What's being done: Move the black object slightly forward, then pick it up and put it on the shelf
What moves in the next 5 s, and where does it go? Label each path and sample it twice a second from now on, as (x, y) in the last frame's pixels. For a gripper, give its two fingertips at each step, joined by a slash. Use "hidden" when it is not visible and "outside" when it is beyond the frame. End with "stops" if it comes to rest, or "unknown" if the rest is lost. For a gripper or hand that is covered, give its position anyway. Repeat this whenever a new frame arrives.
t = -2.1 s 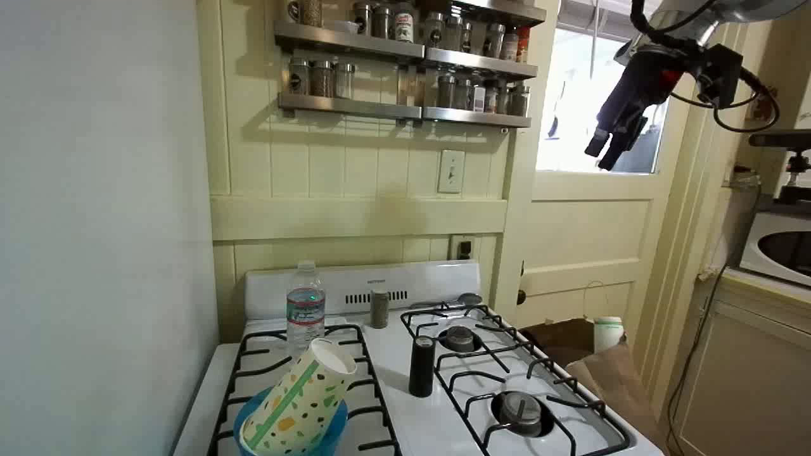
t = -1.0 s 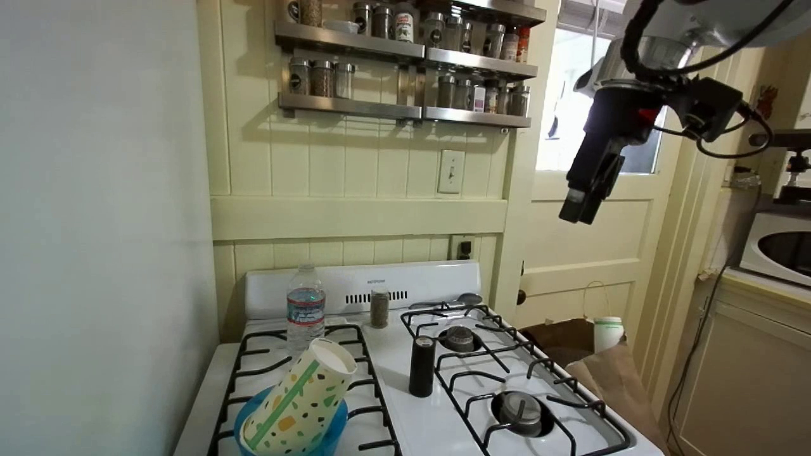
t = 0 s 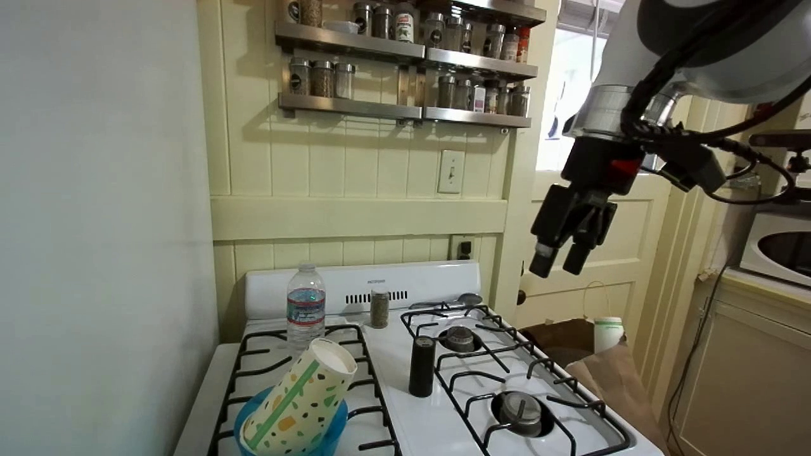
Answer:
black cylindrical shaker: (422, 366) (422, 366) (422, 366) (422, 366) (422, 366) (421, 366) (420, 366) (418, 366) (415, 352) (410, 323) (404, 314)
gripper: (569, 272)/(540, 276) (524, 288)/(478, 296) (496, 321)/(447, 333) (485, 364)/(439, 379) (482, 368)/(437, 384) (457, 342)/(411, 350) (449, 341)/(405, 347) (432, 349)/(404, 353) (426, 341)/(406, 343) (421, 307)/(402, 308) (414, 302)/(395, 302)

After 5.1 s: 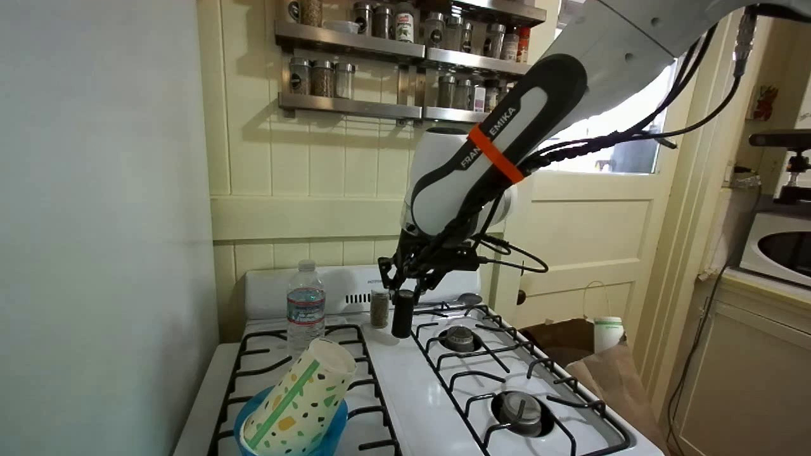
black cylindrical shaker: (403, 314) (391, 318) (385, 323) (385, 323) (385, 323) (385, 323) (385, 323) (385, 323) (385, 323) (385, 323) hidden
gripper: (412, 302)/(394, 302) (400, 307)/(382, 306) (408, 305)/(373, 304) (423, 311)/(381, 312) (439, 320)/(396, 323) (442, 315)/(400, 318) (435, 310)/(394, 311) (422, 327)/(381, 331) (417, 330)/(377, 338) (407, 325)/(369, 334) (406, 331)/(371, 339)

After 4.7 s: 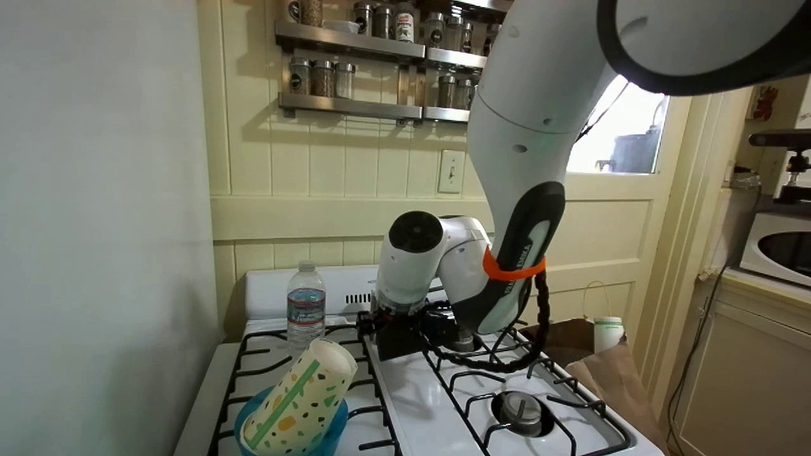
black cylindrical shaker: hidden hidden hidden hidden hidden hidden (395, 123) (397, 99) (395, 72) hidden hidden
gripper: (405, 327)/(370, 336) (397, 324)/(365, 332) (385, 325)/(367, 330) (388, 326)/(370, 330) (382, 302)/(364, 305) (398, 215)/(379, 214) (410, 141)/(391, 138) (412, 126)/(393, 121) (412, 85)/(394, 78) (406, 77)/(388, 71) (404, 76)/(387, 72)

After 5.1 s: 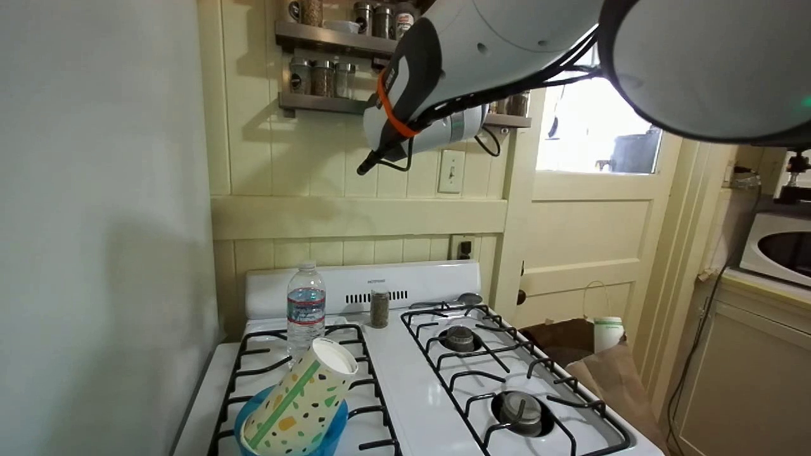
gripper: (405, 79)/(388, 75) (405, 91)/(387, 88) (403, 96)/(386, 94) (403, 88)/(386, 86) (405, 88)/(387, 87) (404, 92)/(387, 91) (407, 94)/(390, 93) (412, 97)/(395, 94) (407, 99)/(391, 95) (404, 102)/(388, 98) (415, 95)/(382, 87)

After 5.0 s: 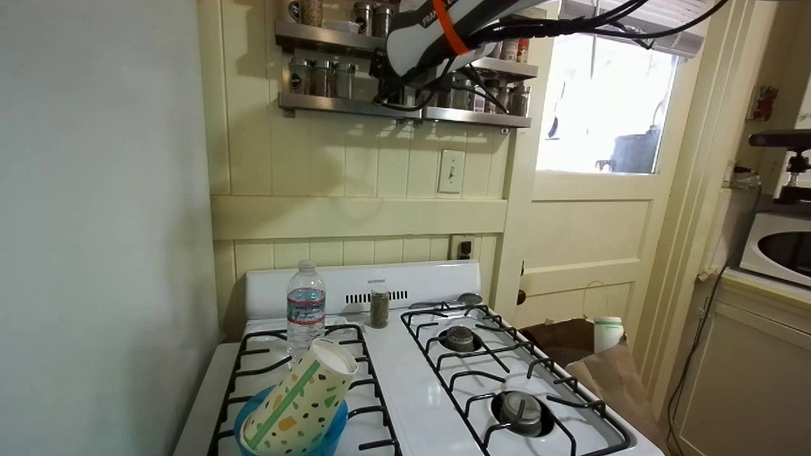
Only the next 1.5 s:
gripper: (415, 95)/(382, 87) (416, 85)/(380, 79) (431, 84)/(394, 82) (425, 96)/(388, 93)

